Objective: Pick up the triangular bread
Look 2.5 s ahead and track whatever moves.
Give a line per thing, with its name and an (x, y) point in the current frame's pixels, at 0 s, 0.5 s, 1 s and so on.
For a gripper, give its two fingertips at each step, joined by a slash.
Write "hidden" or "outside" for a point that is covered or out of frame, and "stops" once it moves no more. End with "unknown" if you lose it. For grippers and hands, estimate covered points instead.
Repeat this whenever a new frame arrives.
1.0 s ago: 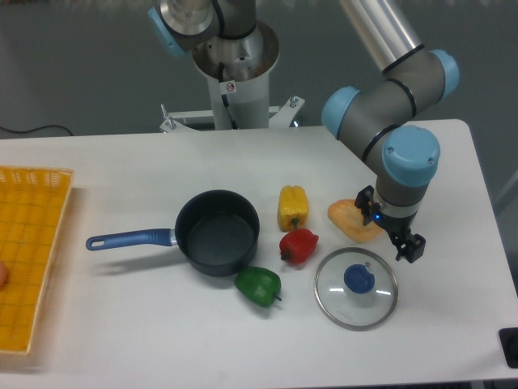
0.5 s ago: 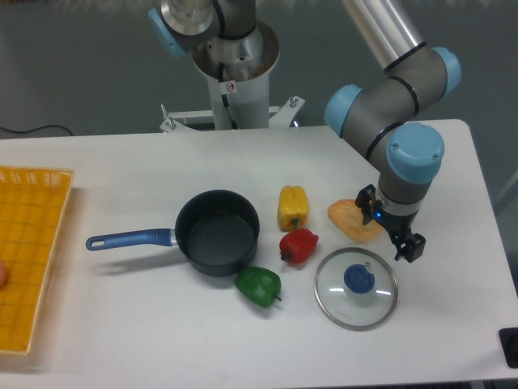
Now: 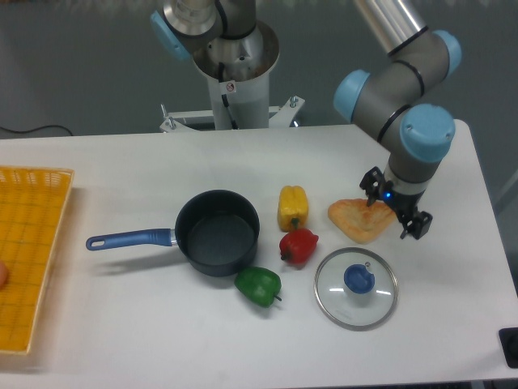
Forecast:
gripper: (401, 236)/(370, 206) (398, 218)/(368, 190) (385, 219)/(357, 191) (377, 216)/(362, 202) (372, 210)/(372, 210) (384, 208)/(384, 208)

